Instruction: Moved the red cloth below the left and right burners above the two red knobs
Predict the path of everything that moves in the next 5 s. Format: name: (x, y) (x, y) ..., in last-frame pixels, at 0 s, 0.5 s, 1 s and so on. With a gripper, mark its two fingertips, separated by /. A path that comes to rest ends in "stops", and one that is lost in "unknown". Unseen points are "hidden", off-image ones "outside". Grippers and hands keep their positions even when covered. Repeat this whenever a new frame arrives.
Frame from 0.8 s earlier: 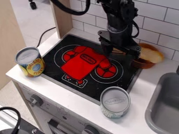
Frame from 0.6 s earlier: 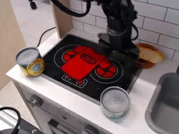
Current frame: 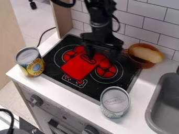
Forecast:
red shirt-shaped cloth: (84, 62) (84, 62) (84, 62) (83, 63) (79, 70) (75, 77) (72, 82) (70, 85) (72, 86) (73, 85) (74, 84)
black robot gripper: (91, 59)/(112, 64) (78, 63)/(98, 67) (76, 66)/(94, 70) (78, 64)/(87, 67) (75, 70)/(82, 72) (72, 76)/(77, 77) (68, 80)/(74, 81) (65, 81)/(75, 83) (61, 80)/(79, 84) (62, 73)/(84, 77) (71, 62)/(92, 65)

